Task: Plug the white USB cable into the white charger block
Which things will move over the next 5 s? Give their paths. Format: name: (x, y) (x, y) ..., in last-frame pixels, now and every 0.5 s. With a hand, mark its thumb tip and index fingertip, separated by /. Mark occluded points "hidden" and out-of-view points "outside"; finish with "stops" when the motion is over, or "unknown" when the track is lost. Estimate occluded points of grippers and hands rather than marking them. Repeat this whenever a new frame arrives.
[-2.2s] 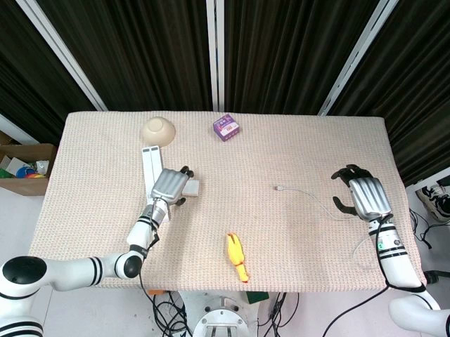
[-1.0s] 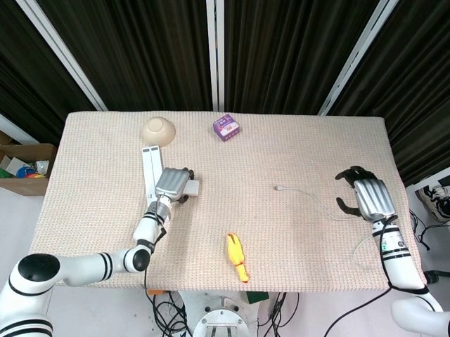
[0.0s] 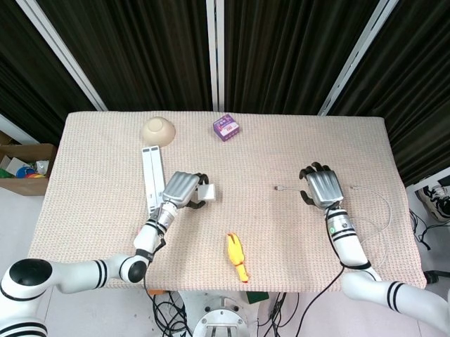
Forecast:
white charger block: (206, 193) (205, 195) (204, 196) (203, 197) (202, 195) (201, 189) (201, 180) (206, 180) (212, 181) (216, 183) (218, 183)
white USB cable: (356, 219) (356, 219) (356, 219) (356, 219) (355, 219) (354, 219) (353, 218) (345, 217) (336, 216) (330, 215) (328, 214)
left robot hand: (205, 202)/(207, 183) (204, 204)/(207, 185) (202, 206)/(205, 187) (202, 206)/(204, 187) (201, 205)/(203, 186) (201, 199)/(202, 180) (201, 190)/(202, 171) (205, 191)/(207, 171) (210, 192)/(213, 172) (214, 193)/(217, 173) (215, 193)/(218, 174)
right robot hand: (302, 192)/(300, 178) (288, 192)/(286, 181) (282, 192)/(279, 181) (281, 192)/(278, 182) (279, 191)/(277, 183) (277, 190)/(275, 182) (276, 188)/(273, 180) (262, 185)/(259, 177) (246, 185)/(243, 176) (237, 186)/(232, 177) (234, 188)/(229, 178)

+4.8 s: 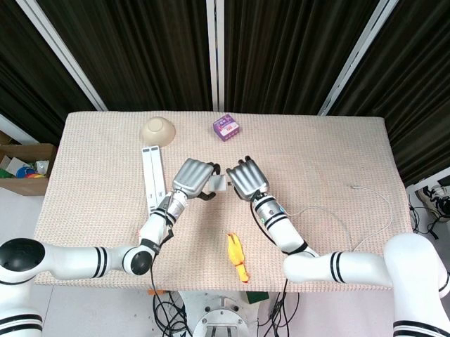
white charger block: (217, 183) (218, 183) (216, 183) (214, 183) (214, 183) (215, 183) (215, 184) (215, 184) (215, 185) (215, 186) (207, 186)
left robot hand: (215, 193)/(218, 173) (216, 194)/(219, 174) (214, 194)/(218, 174) (212, 193)/(217, 173) (213, 194)/(217, 173) (213, 194)/(217, 174) (214, 195)/(217, 175) (213, 195)/(217, 176) (212, 197)/(218, 177) (213, 197)/(217, 177) (205, 197)/(209, 176)
right robot hand: (235, 187)/(230, 178) (233, 188)/(228, 178) (230, 187)/(226, 178) (229, 187)/(224, 177) (231, 187)/(225, 177) (233, 188)/(227, 177) (233, 188)/(228, 178) (231, 188)/(227, 178) (230, 190)/(225, 180) (230, 190)/(226, 180) (252, 182)/(243, 160)

